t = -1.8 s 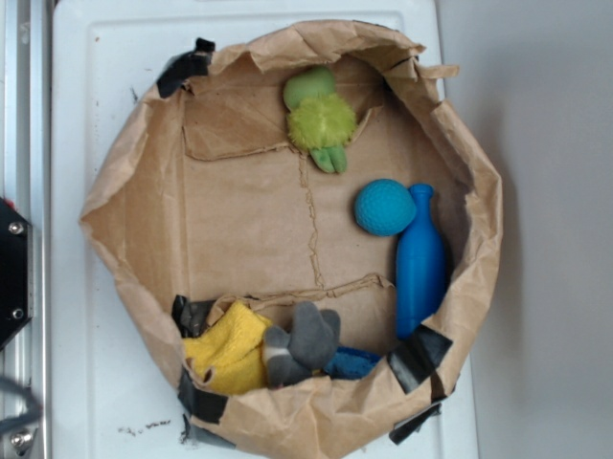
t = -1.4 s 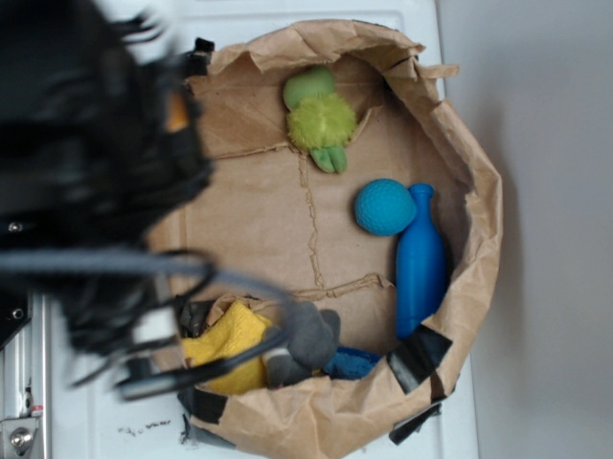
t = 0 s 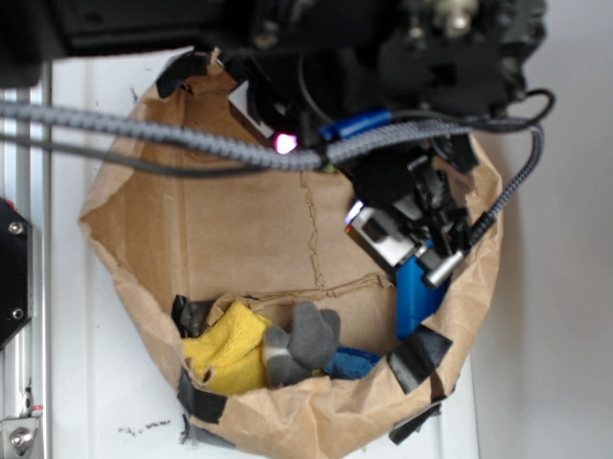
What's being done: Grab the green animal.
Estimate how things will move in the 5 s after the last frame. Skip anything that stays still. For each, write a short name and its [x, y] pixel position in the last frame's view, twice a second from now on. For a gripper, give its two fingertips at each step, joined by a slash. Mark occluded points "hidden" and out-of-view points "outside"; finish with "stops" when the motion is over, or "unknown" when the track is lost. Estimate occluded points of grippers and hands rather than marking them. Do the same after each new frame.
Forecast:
robot's right gripper: [299, 169]/[382, 262] [299, 169]/[380, 263] [348, 169]/[366, 284] [384, 136]/[378, 249] [367, 156]/[360, 263] [366, 166]/[355, 270] [362, 166]/[346, 266] [350, 171]/[310, 262] [365, 141]/[318, 230] [379, 136]/[328, 219] [376, 139]/[320, 220]

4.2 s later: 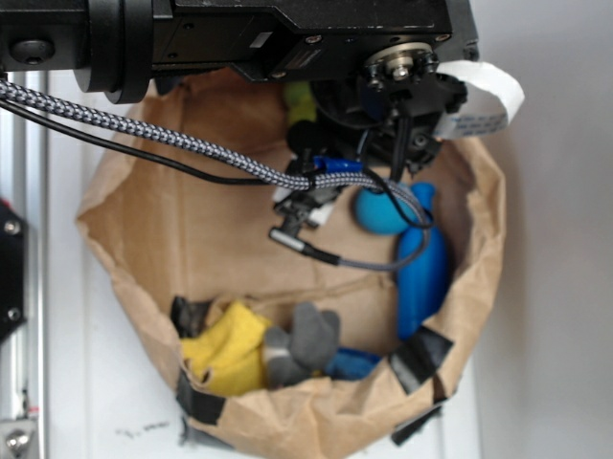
robot's right gripper: [376, 139]/[326, 226] [379, 136]/[325, 218] [377, 136]/[321, 216] [374, 160]/[313, 226] [374, 166]/[313, 229] [360, 173]/[296, 238] [341, 182]/[270, 244] [367, 160]/[305, 222] [381, 144]/[320, 206] [371, 128]/[307, 187] [358, 121]/[297, 176]

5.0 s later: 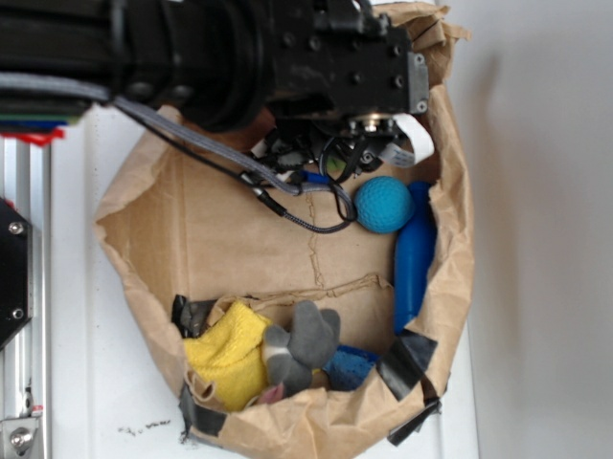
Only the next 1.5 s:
green plush animal: [319, 117] [313, 131] [307, 146] [301, 161]
robot's right gripper: [358, 121]/[297, 176] [356, 129]/[309, 173] [350, 144]/[308, 182] [334, 183]/[290, 233]

